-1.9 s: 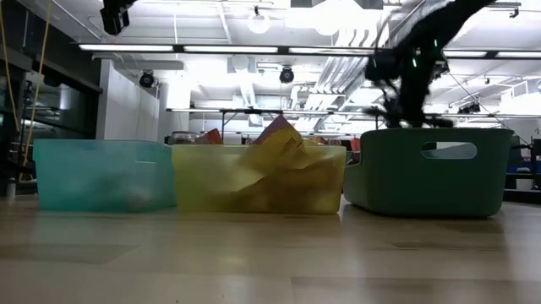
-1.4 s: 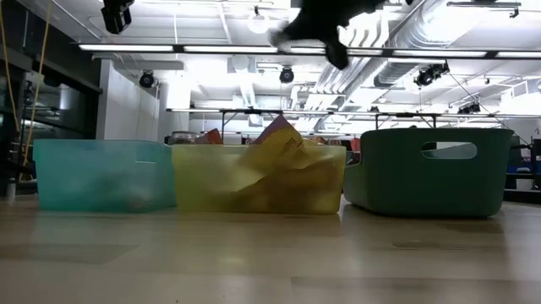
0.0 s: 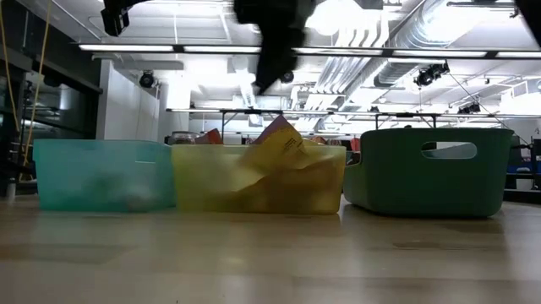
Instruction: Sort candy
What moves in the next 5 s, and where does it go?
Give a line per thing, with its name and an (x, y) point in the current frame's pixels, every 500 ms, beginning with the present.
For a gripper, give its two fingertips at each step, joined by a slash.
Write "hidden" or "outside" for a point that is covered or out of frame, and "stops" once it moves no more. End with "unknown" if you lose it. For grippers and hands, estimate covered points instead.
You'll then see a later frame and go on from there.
robot's left gripper: outside (191, 3)/outside (203, 10)/outside (204, 6)/outside stops
robot's right gripper: (250, 85)/(255, 94) (412, 78)/(422, 91) (452, 117)/(463, 120) (469, 153)/(480, 153) (469, 175)/(480, 174) (449, 172)/(458, 171) (459, 173)/(466, 173) (457, 178)/(471, 173) (426, 169)/(450, 170) (385, 163)/(411, 169) (415, 198)/(432, 194)

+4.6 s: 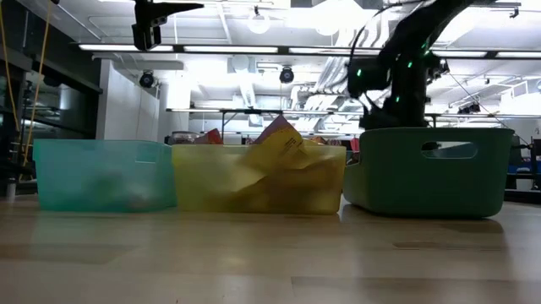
red candy box: (378, 155) hidden (378, 95) (358, 45) (348, 23) (347, 22) (345, 20) (339, 16) (335, 10) (335, 7) (302, 30)
robot's left gripper: (203, 4)/outside (203, 2)/outside outside (297, 20)/(297, 19) (283, 7)/outside (288, 2)/outside (285, 15)/outside (284, 16)/outside (305, 9)/outside (313, 8)/outside (302, 18)/(303, 11)
robot's right gripper: (387, 177)/(412, 179) (422, 191)/(435, 187) (394, 111)/(397, 121) (360, 39)/(359, 62) (359, 30)/(357, 55) (359, 30)/(357, 55) (362, 28)/(358, 54) (352, 22)/(348, 49) (344, 18)/(338, 44) (347, 15)/(336, 40) (347, 12)/(338, 34)

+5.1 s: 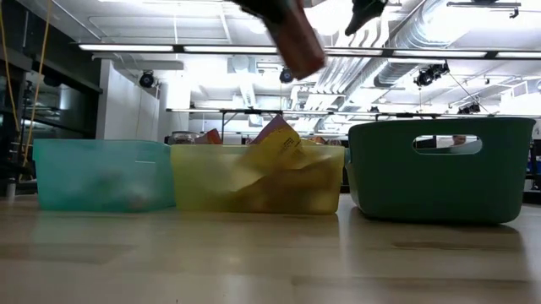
red candy box: (293, 35) (269, 1) hidden hidden hidden hidden hidden (392, 113) hidden hidden hidden
robot's left gripper: (286, 24)/(286, 20) outside outside outside outside (194, 14)/outside (186, 9)/outside (191, 14)/outside (190, 10)/outside (190, 11)/outside (187, 7)/outside
robot's right gripper: (353, 13)/(346, 35) outside/(311, 13) outside outside outside outside outside/(315, 17) (384, 123)/(392, 121) (386, 152)/(400, 150) (380, 152)/(400, 152) (379, 135)/(398, 137)

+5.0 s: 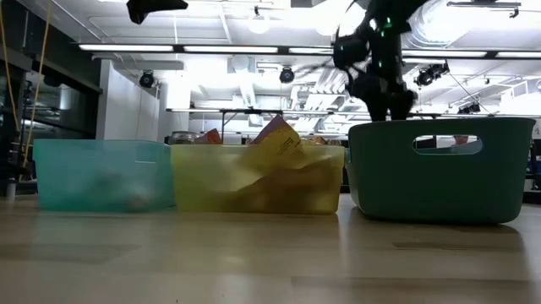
robot's left gripper: (187, 7)/outside outside (170, 0)/outside (141, 12)/(141, 12) (133, 11)/(133, 11) (134, 17)/(134, 17) (135, 22)/(135, 22) (137, 34)/(137, 34) (138, 48)/(138, 48) (137, 71)/(137, 71) (138, 71)/(138, 71)
robot's right gripper: (379, 135)/(398, 137) (355, 36)/(372, 51) (364, 2)/(366, 5) outside outside outside (411, 24)/(411, 24) (425, 38)/(425, 38) (429, 55)/(429, 55) (437, 79)/(437, 79) (444, 110)/(444, 110)

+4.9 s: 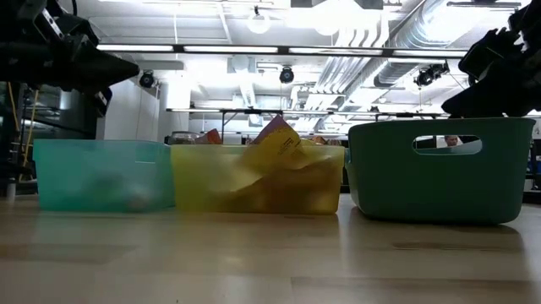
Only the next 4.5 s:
robot's right gripper: (444, 110)/(444, 110) (444, 111)/(444, 111) (444, 111)/(444, 111) (444, 111)/(444, 111) (443, 109)/(443, 109) (419, 78)/(419, 78) stops

